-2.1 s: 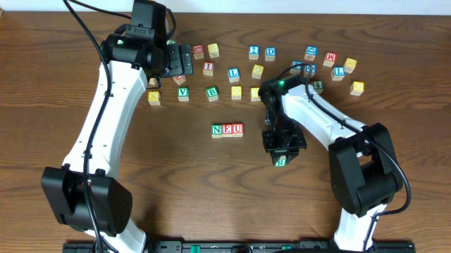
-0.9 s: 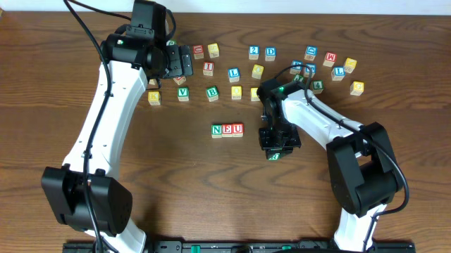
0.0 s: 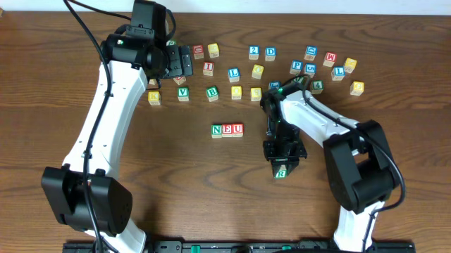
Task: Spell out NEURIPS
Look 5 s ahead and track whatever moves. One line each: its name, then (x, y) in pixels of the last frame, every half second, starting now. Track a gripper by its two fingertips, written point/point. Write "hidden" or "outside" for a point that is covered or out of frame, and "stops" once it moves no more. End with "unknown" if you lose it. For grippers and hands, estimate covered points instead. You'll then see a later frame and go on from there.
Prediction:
green letter R block: (280, 171) (276, 166) (276, 164) (276, 164) (276, 164) (276, 164) (276, 164) (276, 167) (276, 169) (276, 169) hidden
robot's left gripper: (155, 65)/(189, 61) (155, 65)/(189, 61) (155, 65)/(189, 61) (155, 65)/(189, 61) (155, 65)/(189, 61) (155, 65)/(189, 61) (155, 65)/(189, 61) (155, 65)/(189, 61) (155, 65)/(189, 61) (154, 64)/(189, 60) (145, 63)/(181, 58)
robot's right gripper: (277, 175)/(284, 174) (270, 171)/(281, 170) (268, 154)/(279, 153) (271, 140)/(279, 139) (283, 149)/(283, 149) (280, 158)/(280, 158) (278, 159)/(278, 159) (273, 152)/(273, 152) (270, 148)/(270, 148) (273, 157)/(273, 157) (275, 172)/(275, 172)

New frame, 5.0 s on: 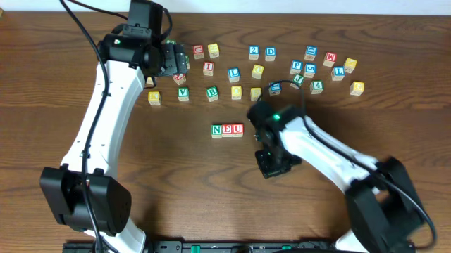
green letter R block: hidden hidden hidden (273, 154) (272, 152) (268, 147) (267, 147) hidden hidden hidden (286, 142)
robot's right gripper: (275, 172)/(275, 172) (280, 183)/(280, 183) (275, 175)/(275, 175) (283, 160)/(283, 160) (280, 160)/(280, 160) (270, 154)/(270, 154) (264, 136)/(264, 136) (253, 152)/(253, 152) (262, 148)/(262, 148) (272, 138)/(272, 138) (278, 135)/(278, 135)

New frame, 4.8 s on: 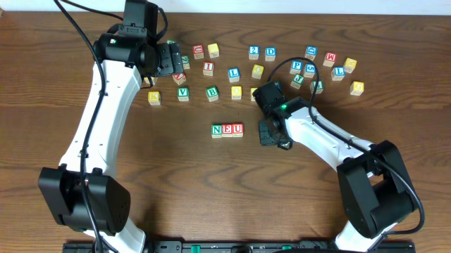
green letter R block: (285, 143) (289, 141) (294, 139) (295, 139) (295, 139) (295, 139) (295, 139) (295, 139) (293, 140) (292, 143) (291, 144)
robot's right gripper: (276, 136)/(276, 136) (282, 134)/(282, 134) (287, 132)/(287, 132) (304, 124)/(304, 124) (300, 134)/(300, 134) (295, 135)/(295, 135) (299, 132)/(299, 132) (299, 131)/(299, 131) (299, 133)/(299, 133) (301, 124)/(301, 124) (287, 141)/(287, 141)

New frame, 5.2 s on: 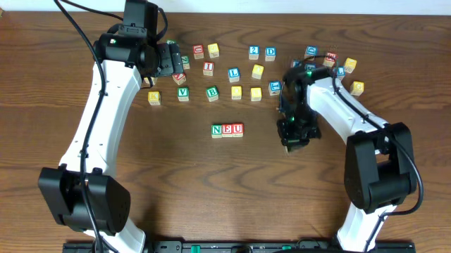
green letter R block: (291, 145) (290, 141) (283, 133) (273, 132) (264, 133) (259, 134) (256, 134) (253, 133) (252, 132) (248, 133) (248, 133)
robot's right gripper: (290, 150)/(290, 150) (298, 149)/(298, 149) (292, 135)/(292, 135) (281, 133)/(281, 133) (269, 136)/(269, 136) (266, 134)/(266, 134) (263, 134)/(263, 134) (260, 130)/(260, 130) (259, 128)/(259, 128) (255, 130)/(255, 130) (259, 130)/(259, 130)

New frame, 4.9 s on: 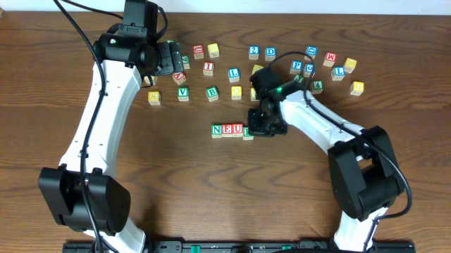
robot's right gripper: (258, 133)/(258, 133) (256, 137)/(256, 137) (247, 141)/(247, 141) (247, 144)/(247, 144) (247, 144)/(247, 144) (247, 141)/(247, 141) (246, 140)/(246, 140) (246, 138)/(246, 138) (254, 95)/(262, 95) (261, 90)/(279, 90) (261, 89)/(282, 89)

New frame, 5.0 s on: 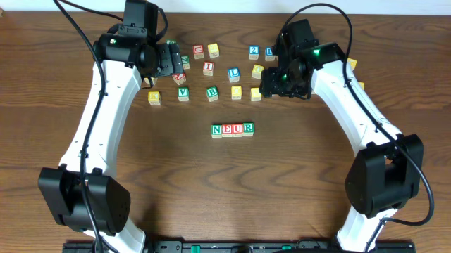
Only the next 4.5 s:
robot's left gripper: (142, 64)/(178, 59) (142, 64)/(178, 59) (142, 64)/(178, 59) (142, 64)/(178, 59) (142, 63)/(178, 58) (143, 62)/(178, 57) (134, 58)/(169, 51) (110, 64)/(145, 55) stops
robot's right gripper: (261, 89)/(282, 89) (261, 89)/(283, 89) (256, 88)/(288, 87) (258, 89)/(286, 88) (255, 89)/(283, 88) (261, 82)/(289, 81) (264, 50)/(293, 49) (265, 51)/(293, 51) (305, 50)/(333, 55) (324, 57)/(353, 64)

